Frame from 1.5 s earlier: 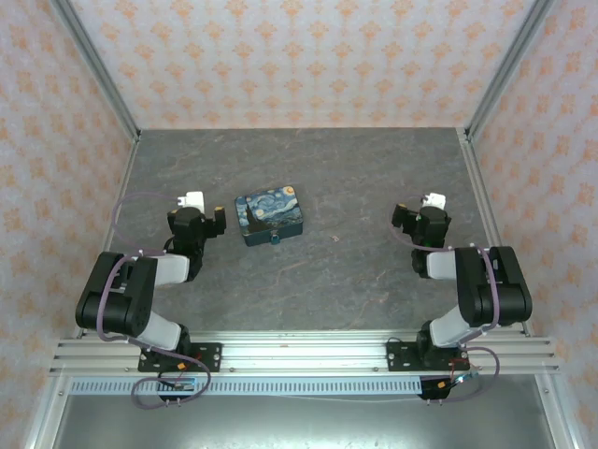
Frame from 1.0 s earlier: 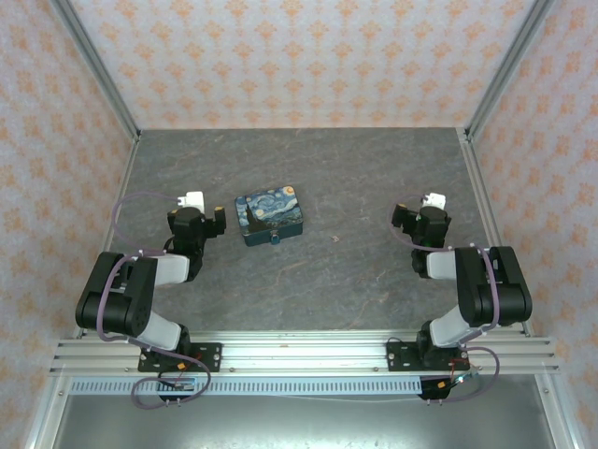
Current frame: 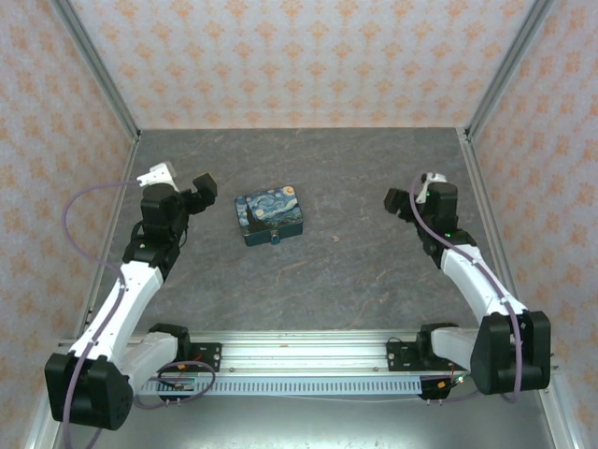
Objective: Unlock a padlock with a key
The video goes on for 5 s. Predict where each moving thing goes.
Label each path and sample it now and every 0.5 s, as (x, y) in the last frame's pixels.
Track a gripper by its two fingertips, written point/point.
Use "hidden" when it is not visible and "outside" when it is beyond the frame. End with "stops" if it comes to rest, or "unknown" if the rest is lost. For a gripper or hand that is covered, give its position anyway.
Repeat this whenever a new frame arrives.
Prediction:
robot's left gripper: (174, 186)/(207, 174) (233, 220)/(258, 207) (240, 216)/(266, 203) (234, 214)/(260, 201) (233, 215)/(260, 202) (233, 216)/(259, 203) (232, 215)/(259, 202) (232, 215)/(259, 202) (232, 215)/(259, 202) (232, 215)/(259, 202) (246, 208)/(270, 199)
robot's right gripper: (387, 195)/(413, 196) (334, 241)/(350, 236) (324, 236)/(337, 231) (326, 239)/(337, 234) (330, 242)/(340, 238) (336, 243)/(337, 243) (341, 240)/(341, 240) (335, 226)/(345, 222) (330, 232)/(339, 227) (337, 230)/(337, 230) (331, 202)/(331, 202)

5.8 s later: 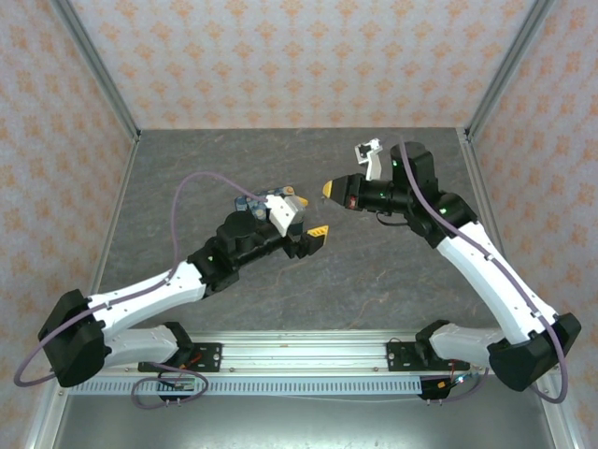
small metal key: (324, 199) (324, 201) (323, 203) (323, 205) (318, 213) (316, 216) (315, 216) (315, 216) (318, 214) (322, 208) (316, 202)
robot's left gripper: (309, 201)/(329, 226) (319, 198)/(332, 218) (323, 201)/(329, 211) (325, 206)/(325, 207) (314, 210)/(315, 211) (311, 211)/(311, 212) (311, 211)/(311, 211) (310, 210)/(310, 211) (302, 197)/(308, 219) (258, 189)/(284, 204) (293, 191)/(308, 192)
robot's right gripper: (322, 191)/(322, 191) (322, 195)/(322, 195) (320, 197)/(320, 197) (321, 199)/(323, 198) (327, 205)/(335, 202) (319, 215)/(324, 215) (316, 219)/(320, 219) (314, 220)/(315, 220) (319, 219)/(319, 219) (326, 216)/(326, 216) (320, 207)/(320, 207)

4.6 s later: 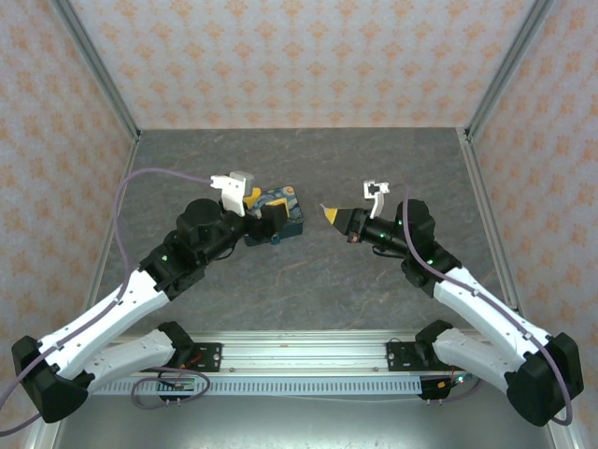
small metal key: (322, 207) (315, 201) (314, 201) (314, 200) (312, 201) (311, 201) (311, 202) (310, 203) hidden hidden hidden
robot's left gripper: (261, 188)/(286, 200) (298, 191)/(311, 191) (311, 190)/(318, 190) (316, 188)/(316, 188) (314, 189)/(314, 189) (314, 190)/(314, 190) (314, 190)/(314, 190) (312, 189)/(313, 189) (310, 189)/(314, 190) (246, 191)/(267, 188) (226, 224)/(248, 214)
robot's right gripper: (326, 214)/(326, 214) (317, 208)/(317, 208) (316, 207)/(316, 207) (315, 207)/(316, 206) (317, 210)/(322, 200) (312, 210)/(315, 203) (310, 211)/(311, 207) (311, 211)/(312, 208) (312, 210)/(312, 210) (313, 209)/(313, 209) (286, 203)/(286, 203)

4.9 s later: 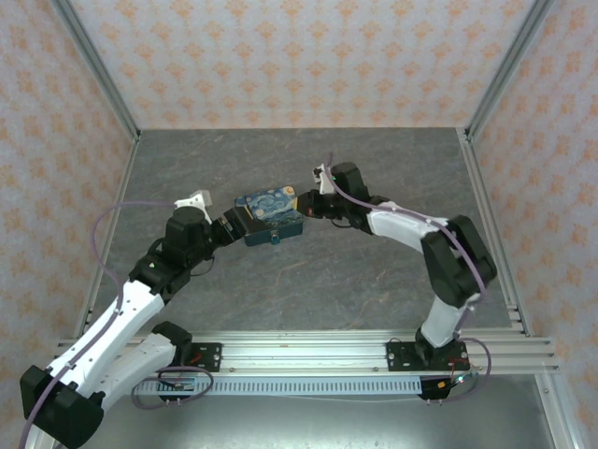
Starry Night tin box: (269, 215) (275, 215) (281, 214) (286, 214) (289, 214) (291, 213) (293, 211) (295, 212) (297, 212) (293, 212) (291, 214)
small metal key: hidden hidden hidden hidden hidden hidden hidden hidden (320, 227) (315, 240) (309, 246)
robot's left gripper: (226, 220)/(248, 211) (227, 227)/(249, 218) (249, 234)/(268, 230) (261, 230)/(278, 232) (277, 238)/(293, 243) (282, 230)/(297, 234) (287, 232)/(296, 234) (290, 232)/(295, 233) (292, 234)/(297, 235) (295, 232)/(299, 231) (297, 233)/(301, 231)
robot's right gripper: (291, 206)/(291, 206) (283, 205)/(283, 205) (292, 215)/(292, 215) (300, 217)/(300, 217) (301, 217)/(301, 217) (302, 216)/(302, 216) (302, 216)/(302, 216) (303, 217)/(303, 217) (316, 221)/(316, 221) (319, 249)/(319, 249) (310, 254)/(310, 254)

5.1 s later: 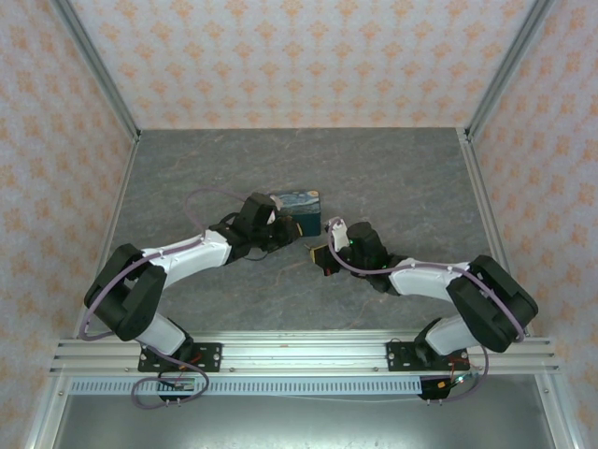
small metal key: (307, 247) (304, 244) (304, 241) (304, 241) (304, 241) (304, 241) (303, 241) (303, 240) (302, 238) (301, 235) (302, 239)
robot's right gripper: (309, 254)/(309, 254) (306, 251)/(306, 251) (303, 246)/(303, 246) (304, 248)/(304, 248) (304, 248)/(304, 248) (304, 247)/(304, 247) (303, 246)/(303, 246) (303, 245)/(303, 245) (303, 245)/(303, 245) (299, 238)/(299, 238) (300, 244)/(300, 244)

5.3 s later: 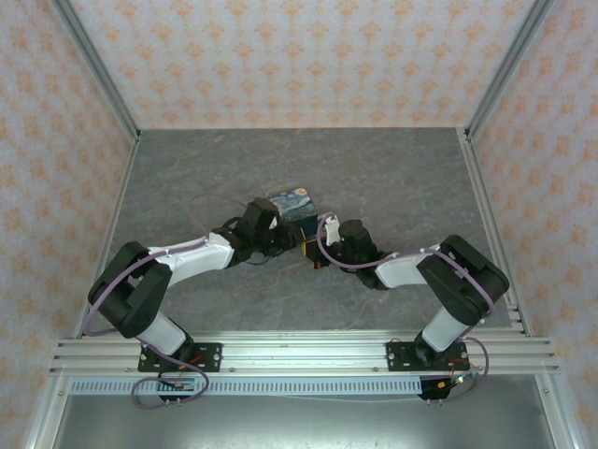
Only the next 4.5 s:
small blue padlock: hidden (295, 244) (294, 243) hidden hidden (291, 232) stops
robot's left gripper: (298, 240)/(306, 236) (283, 238)/(297, 230) (290, 246)/(298, 238) (294, 244)/(299, 239) (295, 240)/(296, 238) (296, 234)/(296, 233) (299, 232)/(299, 231) stops
robot's right gripper: (300, 248)/(300, 248) (300, 253)/(300, 253) (296, 252)/(296, 252) (295, 251)/(295, 251) (293, 248)/(299, 247) (318, 238)/(329, 227) (313, 263)/(317, 245) (304, 254)/(307, 239) (300, 246)/(303, 239) (301, 242)/(301, 242)

